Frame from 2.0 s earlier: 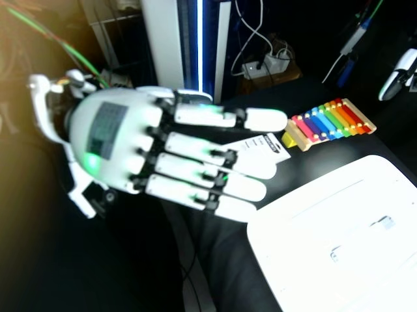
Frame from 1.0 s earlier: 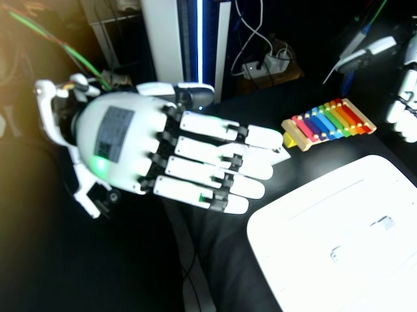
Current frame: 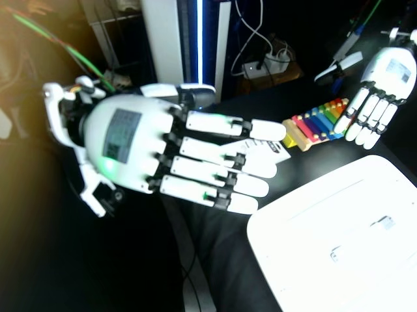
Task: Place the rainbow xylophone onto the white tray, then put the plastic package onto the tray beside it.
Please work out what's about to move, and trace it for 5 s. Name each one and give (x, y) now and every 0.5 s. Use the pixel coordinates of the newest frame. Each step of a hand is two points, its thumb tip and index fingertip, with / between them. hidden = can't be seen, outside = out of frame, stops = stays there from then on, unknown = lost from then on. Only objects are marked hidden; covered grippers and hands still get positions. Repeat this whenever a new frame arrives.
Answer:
rainbow xylophone: (328, 123) (328, 123) (328, 123) (328, 123) (328, 123) (329, 124) (330, 124) (333, 126) (334, 126) (336, 124) (348, 122)
left robot hand: (214, 96)/(285, 132) (214, 97)/(287, 130) (215, 97)/(288, 130) (216, 94)/(290, 129) (217, 93)/(293, 127) stops
right robot hand: (315, 81)/(336, 131) (311, 81)/(343, 131) (308, 83)/(344, 132) (308, 91)/(343, 141) (306, 94)/(338, 147) (304, 100)/(331, 151) (305, 106)/(327, 153) (309, 109)/(326, 153) (311, 109)/(326, 151) (311, 108)/(325, 146) (320, 106)/(341, 144)

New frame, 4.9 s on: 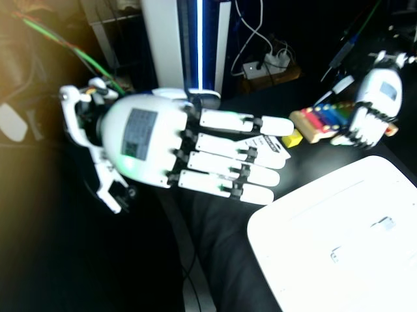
rainbow xylophone: (343, 122) (370, 126) (388, 154) (395, 188) (392, 204) (390, 220) (377, 220) (371, 217) (367, 218) stops
left robot hand: (220, 99)/(293, 127) (222, 101)/(296, 128) (225, 102)/(300, 128) (230, 100)/(307, 124) (234, 96)/(315, 116) (238, 92)/(323, 109) (238, 92)/(323, 109) (238, 92)/(324, 109) (238, 92)/(323, 106) (232, 91)/(316, 110) (225, 89)/(310, 114)
right robot hand: (315, 106)/(332, 142) (342, 108)/(375, 149) (355, 135)/(400, 182) (358, 167)/(407, 220) (358, 183)/(406, 241) (358, 198)/(404, 262) (347, 198)/(386, 260) (343, 198)/(379, 257) (332, 192)/(380, 267) (348, 168)/(397, 237) (364, 144)/(414, 207)

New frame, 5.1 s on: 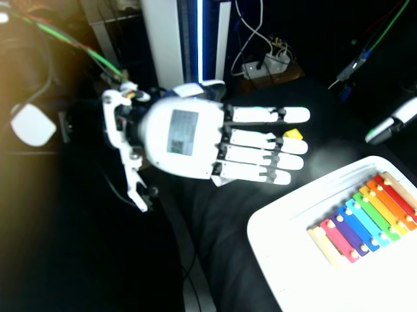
left robot hand: (224, 89)/(309, 115) (222, 99)/(304, 130) (220, 109)/(299, 145) (218, 119)/(292, 158) (218, 124)/(283, 164) (219, 127)/(276, 166) (218, 133)/(270, 168) (222, 140)/(269, 170) (226, 144)/(266, 171) (230, 147)/(264, 172) (237, 153)/(259, 172)
right robot hand: (367, 140)/(416, 201) (361, 122)/(416, 178) (355, 104)/(416, 154) (354, 93)/(416, 139) (353, 92)/(416, 138) (352, 93)/(416, 138) (351, 94)/(416, 138) (350, 95)/(416, 138) (348, 94)/(416, 137) stops

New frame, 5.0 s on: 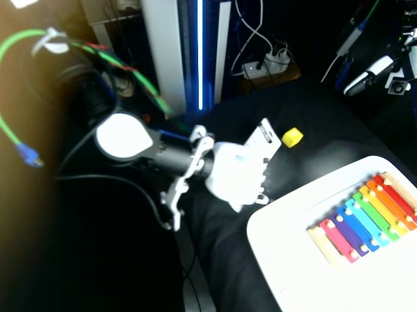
rainbow xylophone: (367, 218) (367, 218) (367, 218) (367, 218) (367, 218) (367, 218) (367, 218) (367, 218) (367, 218) (371, 216) (375, 215)
white plastic package: (250, 165) (254, 164) (252, 166) (263, 164) (276, 160) hidden hidden (345, 224) (349, 238) (336, 252) (317, 251)
white tray: (357, 246) (357, 246) (357, 246) (357, 246) (357, 246) (357, 246) (357, 246) (357, 246) (357, 246) (361, 244) (366, 242)
left robot hand: (237, 153)/(259, 172) (245, 154)/(268, 170) (244, 156)/(266, 172) (255, 152)/(275, 166) (269, 145)/(290, 156) (295, 153)/(318, 164) (324, 165)/(349, 176) (349, 192)/(380, 203) (364, 216)/(398, 230) (352, 229)/(382, 249) (331, 229)/(362, 252)
right robot hand: (345, 94)/(416, 134) (345, 92)/(416, 133) (345, 93)/(416, 133) (345, 94)/(416, 133) (344, 94)/(416, 133) (342, 94)/(416, 132) (341, 95)/(415, 131) (340, 94)/(416, 131) (339, 96)/(414, 131) (336, 98)/(411, 132) (334, 97)/(409, 133)

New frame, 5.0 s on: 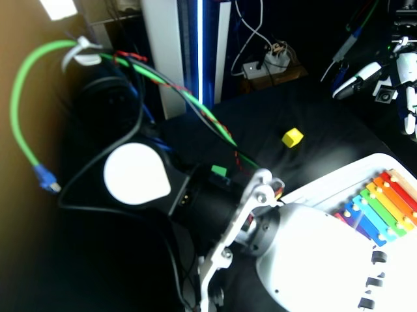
white plastic package: (317, 251) (352, 250) (371, 237) (352, 235) (333, 232) (321, 230) (318, 229) stops
left robot hand: (331, 229)/(362, 252) (367, 226)/(398, 248) (384, 214)/(416, 233) (371, 212)/(412, 241) (357, 210)/(408, 250) (344, 197)/(408, 247) (332, 166)/(413, 228) (322, 125)/(416, 182) (303, 91)/(416, 113) (276, 74)/(405, 67) (255, 50)/(355, 14)
right robot hand: (334, 97)/(409, 133) (333, 100)/(405, 136) (330, 100)/(400, 138) (329, 99)/(400, 138) (328, 99)/(400, 138) (330, 97)/(403, 136) (337, 93)/(411, 130) (347, 82)/(416, 120) (368, 55)/(416, 92) (384, 41)/(416, 71) (373, 27)/(416, 52)

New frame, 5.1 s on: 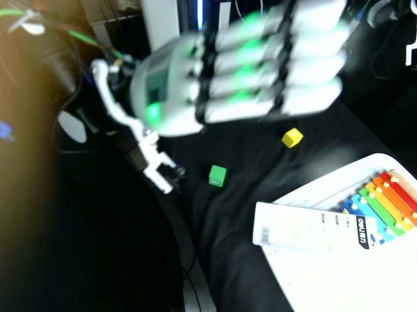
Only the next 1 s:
left robot hand: (251, 45)/(345, 3) (228, 29)/(303, 0) (223, 24)/(281, 3)
right robot hand: (371, 24)/(416, 49) (378, 10)/(416, 36) (372, 2)/(416, 22)

